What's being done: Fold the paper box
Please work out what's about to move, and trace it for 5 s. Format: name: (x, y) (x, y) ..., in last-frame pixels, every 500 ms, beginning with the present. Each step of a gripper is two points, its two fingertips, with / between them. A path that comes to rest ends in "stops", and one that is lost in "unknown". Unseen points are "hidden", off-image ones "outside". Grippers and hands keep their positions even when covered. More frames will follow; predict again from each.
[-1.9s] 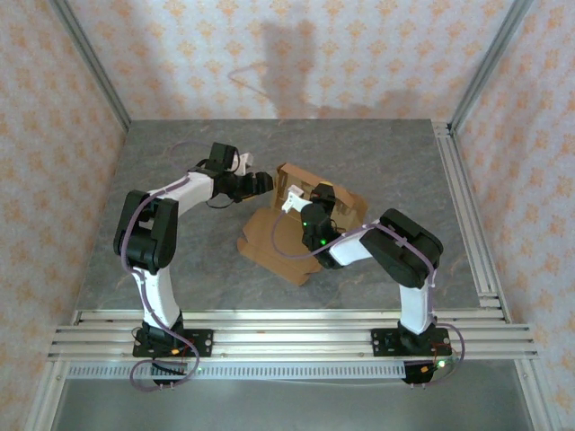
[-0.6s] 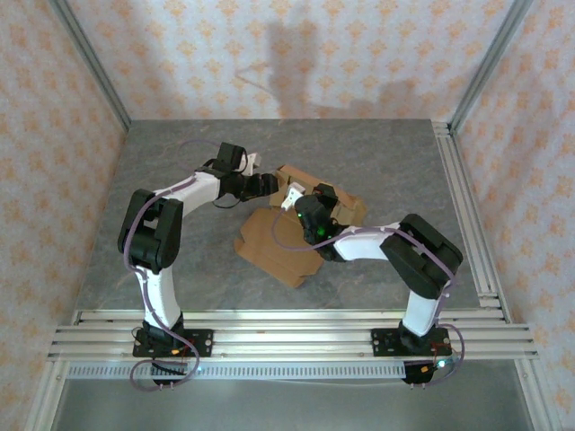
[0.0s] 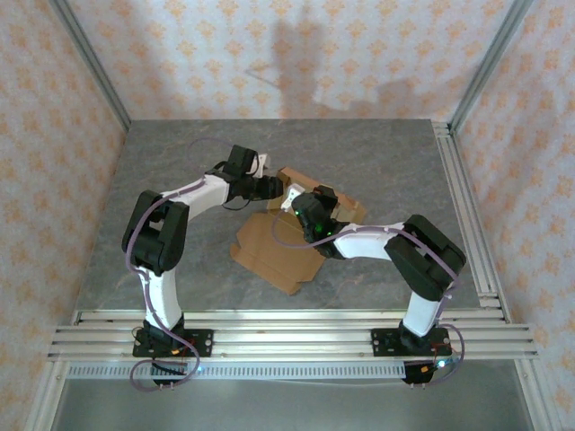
brown cardboard box: (297, 228) (298, 228) (310, 218) (311, 215) (309, 217) (308, 220) (306, 223) (305, 229) (305, 229) (304, 231) (302, 234)
robot's left gripper: (270, 191)/(282, 190) (274, 192)/(279, 192) (274, 192)/(276, 192) (273, 191)/(273, 191) (271, 188)/(271, 188) (271, 191)/(272, 192) (267, 195)/(270, 195) (269, 195)/(272, 196) (269, 197)/(269, 197) stops
robot's right gripper: (325, 188)/(325, 187) (325, 186)/(325, 186) (317, 191)/(326, 175) (300, 197)/(324, 173) (303, 161)/(335, 147) (305, 152)/(332, 149) (290, 174)/(314, 170) (290, 181)/(309, 177) (290, 170)/(310, 168) (287, 176)/(307, 175) (285, 182)/(301, 180)

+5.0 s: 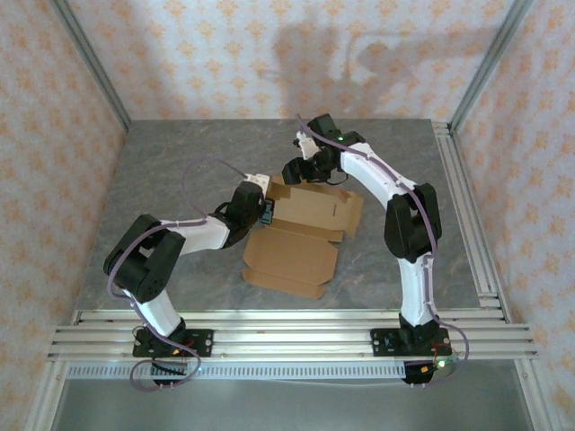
robot's right gripper: (285, 182)/(302, 180) (287, 188)/(301, 185) (300, 192)/(315, 182) (302, 191)/(311, 173) (305, 181)/(307, 176) (302, 183)/(302, 182) (304, 183)/(304, 183) (302, 191)/(308, 176) (289, 192)/(310, 168) (284, 145)/(304, 139) (275, 179)/(291, 177)

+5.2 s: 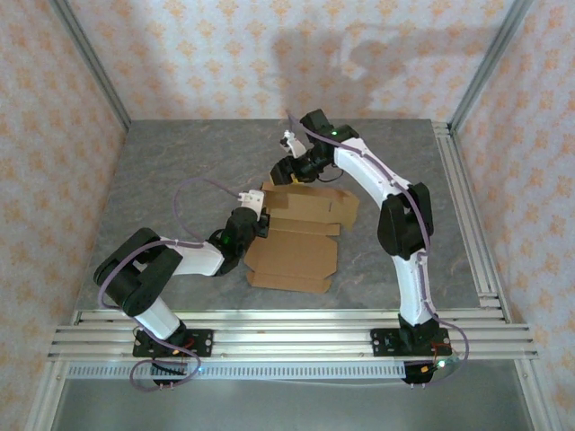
brown cardboard box: (300, 233) (298, 238) (297, 241) (297, 241) (296, 243) (295, 244) (292, 245) (292, 246) (290, 248) (291, 247) (295, 245)
robot's left gripper: (261, 205)/(261, 205) (261, 209)/(261, 209) (260, 209)/(262, 209) (251, 209)/(264, 211) (247, 210)/(263, 212) (250, 208)/(261, 210) (256, 205)/(264, 206) (252, 210)/(264, 212) (250, 209)/(261, 211) (256, 212)/(261, 213) (261, 212)/(262, 212)
robot's right gripper: (273, 184)/(286, 183) (273, 196)/(284, 194) (273, 197)/(283, 195) (273, 196)/(283, 194) (275, 195)/(285, 193) (274, 197)/(284, 194) (274, 199)/(283, 196) (273, 202)/(283, 197) (271, 207)/(281, 201) stops

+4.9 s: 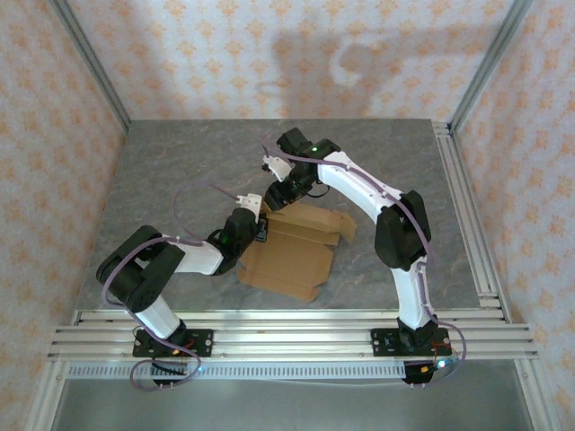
brown cardboard box: (295, 245) (296, 243) (296, 241) (294, 241) (285, 242) (295, 235) (291, 228) (289, 216) (288, 207) (288, 204) (289, 202)
robot's left gripper: (261, 212)/(262, 213) (261, 212)/(262, 212) (263, 211)/(264, 211) (266, 204)/(267, 204) (265, 202)/(266, 202) (264, 201)/(264, 201) (257, 200)/(258, 200) (248, 200)/(248, 200) (251, 196)/(251, 196) stops
robot's right gripper: (271, 208)/(281, 201) (271, 208)/(288, 200) (292, 178)/(308, 176) (287, 186)/(297, 185) (277, 198)/(286, 195) (287, 189)/(300, 189) (332, 159)/(347, 165) (365, 172)/(379, 182) (350, 181)/(359, 190) (330, 179)/(336, 186) (334, 181)/(338, 189)

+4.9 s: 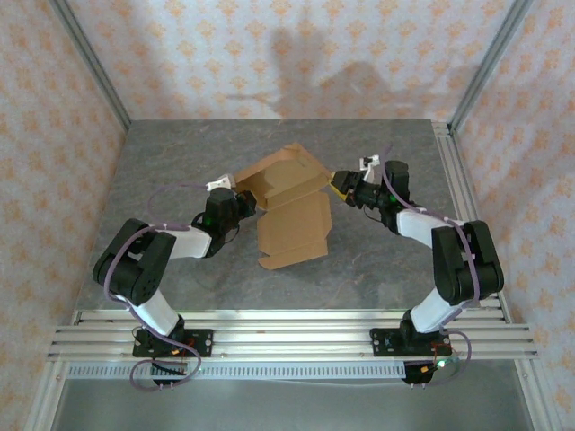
brown cardboard box: (288, 202) (290, 200) (290, 199) (290, 199) (289, 201) (287, 203) (287, 202) (285, 203) (282, 208) (279, 222) (281, 224)
robot's left gripper: (252, 195)/(252, 195) (252, 195)/(252, 194) (252, 196)/(253, 196) (253, 197)/(253, 197) (253, 198)/(253, 197) (252, 198)/(252, 198) (252, 199)/(252, 199) (251, 199)/(251, 199) (241, 200)/(241, 200) (240, 205)/(240, 205) (242, 206)/(242, 206)
robot's right gripper: (328, 179)/(332, 186) (335, 181)/(339, 189) (327, 177)/(329, 184) (320, 177)/(322, 184) (320, 183)/(321, 186) (318, 186)/(318, 187) (316, 183)/(317, 185) (318, 180)/(323, 188) (337, 174)/(348, 183) (321, 158)/(337, 161) (306, 177)/(314, 180)

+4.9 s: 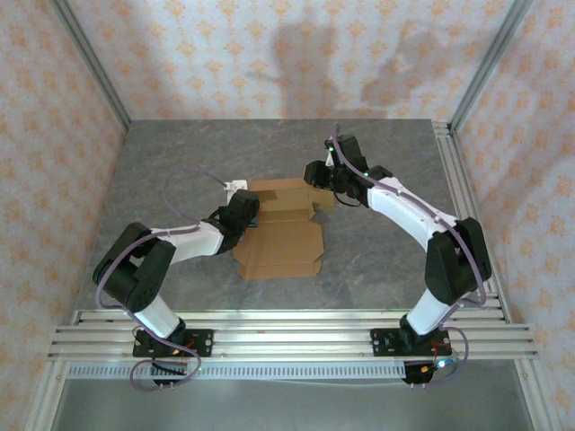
robot's left gripper: (242, 206)/(242, 206) (241, 205)/(242, 205) (242, 204)/(243, 204) (248, 203)/(249, 203) (251, 200)/(251, 200) (253, 198)/(253, 198) stops
robot's right gripper: (308, 174)/(316, 176) (306, 182)/(306, 182) (308, 178)/(322, 181) (348, 172)/(358, 177) (326, 196)/(333, 198) (320, 200)/(328, 200) (322, 196)/(330, 194) (331, 205)/(339, 200) (317, 205)/(324, 199) (310, 201)/(315, 197) (313, 201)/(323, 194)

